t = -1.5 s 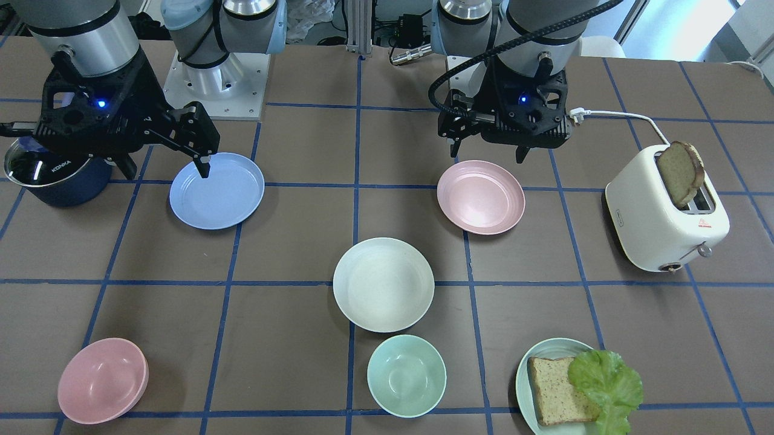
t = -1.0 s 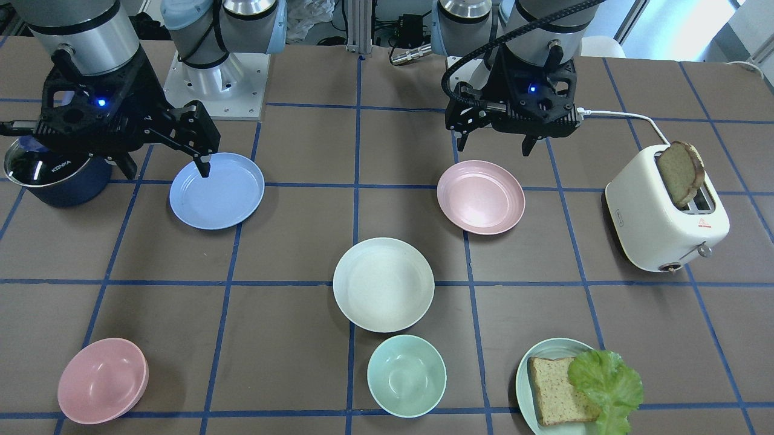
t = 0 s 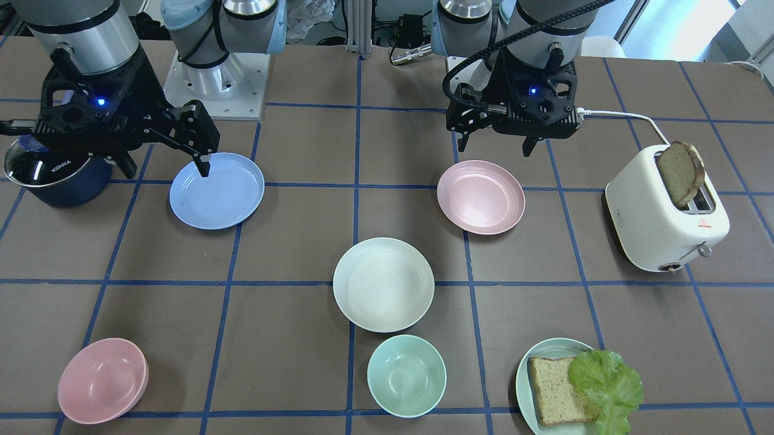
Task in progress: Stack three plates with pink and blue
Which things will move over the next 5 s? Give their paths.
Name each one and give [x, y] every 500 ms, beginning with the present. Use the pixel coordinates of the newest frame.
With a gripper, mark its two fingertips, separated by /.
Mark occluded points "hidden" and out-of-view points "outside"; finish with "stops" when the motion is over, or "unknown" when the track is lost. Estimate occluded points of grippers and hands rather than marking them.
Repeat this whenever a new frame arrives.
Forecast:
pink plate: [480, 197] [480, 197] [480, 197] [480, 197] [480, 197] [480, 197] [480, 197] [483, 198] [482, 208] [459, 237] [436, 265]
robot's left gripper: [522, 153]/[463, 149] [521, 153]/[462, 149] [521, 153]/[462, 149] [521, 154]/[462, 150] [513, 167]/[457, 164] [485, 199]/[440, 197] [468, 198]/[432, 198] [455, 195]/[436, 195] [448, 203]/[446, 203] [450, 224]/[448, 224] [402, 255]/[400, 255]
robot's right gripper: [205, 172]/[137, 174] [205, 172]/[138, 175] [205, 173]/[138, 175] [205, 173]/[138, 175] [205, 173]/[139, 175] [204, 178]/[142, 178] [177, 185]/[125, 181] [181, 193]/[136, 191] [193, 193]/[153, 191] [193, 195]/[158, 193] [189, 195]/[173, 194]

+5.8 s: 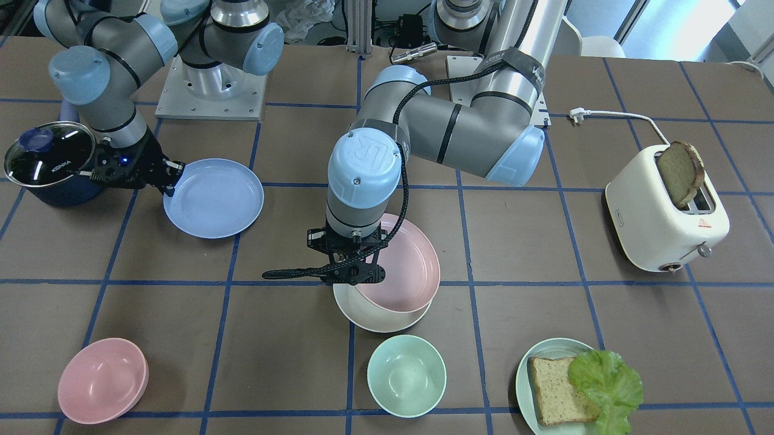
pink plate: [391, 263] [388, 274] [387, 282] [387, 282] [387, 282] [387, 282] hidden hidden hidden hidden hidden
blue plate: [213, 198] [189, 202] [184, 215] [214, 245] [254, 273] [356, 284] [368, 283] [380, 282] stops
robot's left gripper: [346, 256]/[344, 256] [344, 266]/[342, 266] [354, 281]/[327, 282] [379, 246]/[327, 241] [451, 173]/[395, 168] [511, 157]/[455, 158] [515, 162]/[459, 164] stops
robot's right gripper: [173, 194]/[170, 194] [145, 191]/[143, 191] [116, 203]/[114, 203] [115, 223]/[113, 222] [206, 257]/[204, 257] [308, 265]/[306, 264] [335, 262]/[333, 262] [337, 262]/[334, 262] [314, 279]/[276, 275] [215, 263]/[158, 258] [198, 175]/[135, 173]

